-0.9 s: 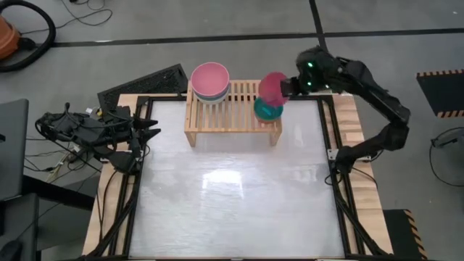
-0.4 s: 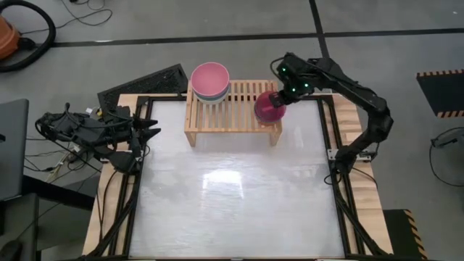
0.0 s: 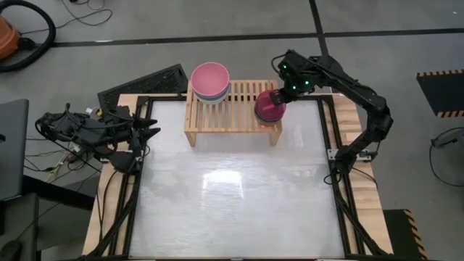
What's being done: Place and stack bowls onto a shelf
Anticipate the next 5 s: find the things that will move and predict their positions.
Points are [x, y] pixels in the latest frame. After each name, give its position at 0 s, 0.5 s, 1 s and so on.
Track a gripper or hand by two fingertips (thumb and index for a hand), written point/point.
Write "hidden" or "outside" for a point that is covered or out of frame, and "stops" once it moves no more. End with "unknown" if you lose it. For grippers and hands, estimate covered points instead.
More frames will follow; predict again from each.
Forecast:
robot's left gripper: [158, 122]/[161, 129] [158, 122]/[161, 129] [157, 118]/[160, 125] [157, 117]/[160, 125] [155, 116]/[158, 124] [146, 121]/[145, 128] [158, 142]/[157, 149] [174, 155]/[173, 162] [181, 161]/[179, 168] [180, 165]/[178, 172] [179, 172]/[176, 180]
robot's right gripper: [280, 102]/[282, 101] [279, 102]/[281, 102] [277, 101]/[284, 98] [292, 101]/[295, 92] [311, 122]/[310, 111] [302, 143]/[299, 132] [303, 152]/[299, 142] [299, 160]/[295, 150] [294, 165]/[290, 156] [287, 165]/[286, 156] [286, 170]/[285, 161]

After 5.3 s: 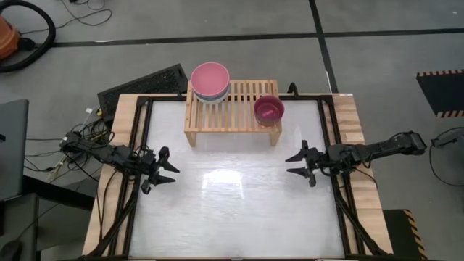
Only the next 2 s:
human hand: outside outside [1, 254]/[8, 246] [2, 251]/[12, 245] [4, 246]/[20, 244]

